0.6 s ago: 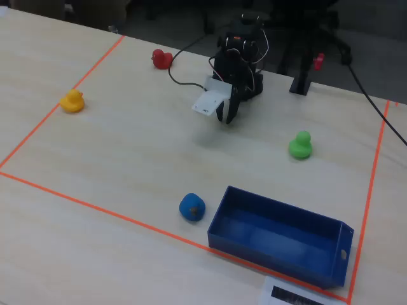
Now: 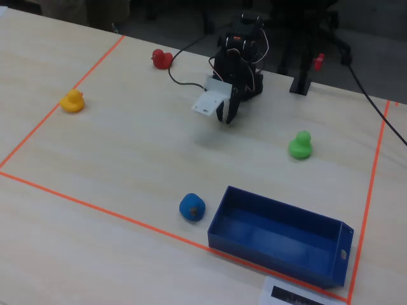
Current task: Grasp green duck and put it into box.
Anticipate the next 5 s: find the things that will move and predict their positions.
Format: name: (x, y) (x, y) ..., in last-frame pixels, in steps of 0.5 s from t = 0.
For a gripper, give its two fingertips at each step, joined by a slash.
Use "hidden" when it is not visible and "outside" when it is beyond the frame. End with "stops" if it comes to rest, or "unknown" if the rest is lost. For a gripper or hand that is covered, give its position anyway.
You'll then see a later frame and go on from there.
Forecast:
gripper: (222, 122)/(225, 123) (222, 122)/(225, 123) (222, 122)/(225, 123) (222, 122)/(225, 123) (222, 122)/(225, 123) (222, 122)/(225, 123) (222, 122)/(225, 123) (223, 123)/(226, 124) (230, 106)/(244, 111) (261, 121)/(290, 128) (284, 125)/(315, 133)

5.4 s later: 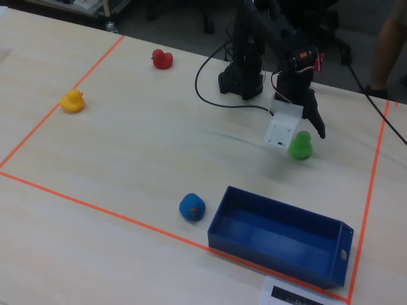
green rubber duck: (301, 146) (298, 147) (296, 147) (283, 146) (243, 143) (275, 150) (261, 191) (262, 216) (259, 234) stops
gripper: (289, 133)/(319, 141) (290, 141)/(320, 150) (292, 145)/(298, 147) (289, 146)/(295, 147) (239, 147)/(242, 148) (282, 162)/(288, 161) (267, 195)/(273, 195) (266, 209)/(270, 210) (260, 207)/(283, 213) (251, 116)/(251, 116) (220, 126)/(220, 126)

